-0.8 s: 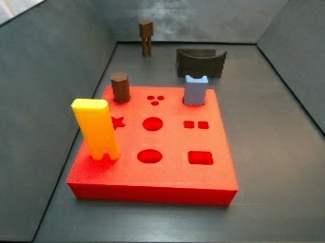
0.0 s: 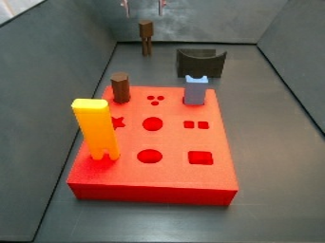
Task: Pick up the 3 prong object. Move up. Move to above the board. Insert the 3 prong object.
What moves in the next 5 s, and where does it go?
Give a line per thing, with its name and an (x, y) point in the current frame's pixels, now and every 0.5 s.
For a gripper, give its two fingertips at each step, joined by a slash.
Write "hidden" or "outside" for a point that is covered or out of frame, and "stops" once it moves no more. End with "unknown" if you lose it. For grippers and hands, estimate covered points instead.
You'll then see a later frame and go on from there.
brown three-prong peg: (146, 37) (146, 37) (145, 36) (144, 36) (144, 30) (145, 15) (148, 3) hidden hidden hidden hidden
gripper: (160, 16)/(132, 18) (157, 30)/(130, 31) (149, 31)/(137, 32) (149, 32)/(137, 33) (151, 25)/(139, 26) (151, 9)/(138, 10) outside outside outside outside outside

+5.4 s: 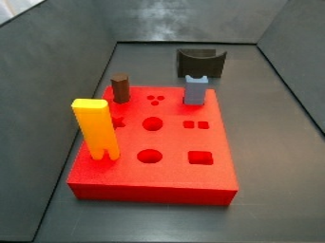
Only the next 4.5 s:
brown three-prong peg: hidden (147, 1) (145, 2) (143, 10) (147, 26) (152, 36) (153, 51) (154, 64) (155, 76) (156, 89)
gripper: outside outside outside outside (163, 16)/(136, 14) (168, 25)/(143, 24) (166, 40)/(144, 40) (166, 60)/(147, 62) (168, 65)/(149, 67) (167, 83)/(149, 85)

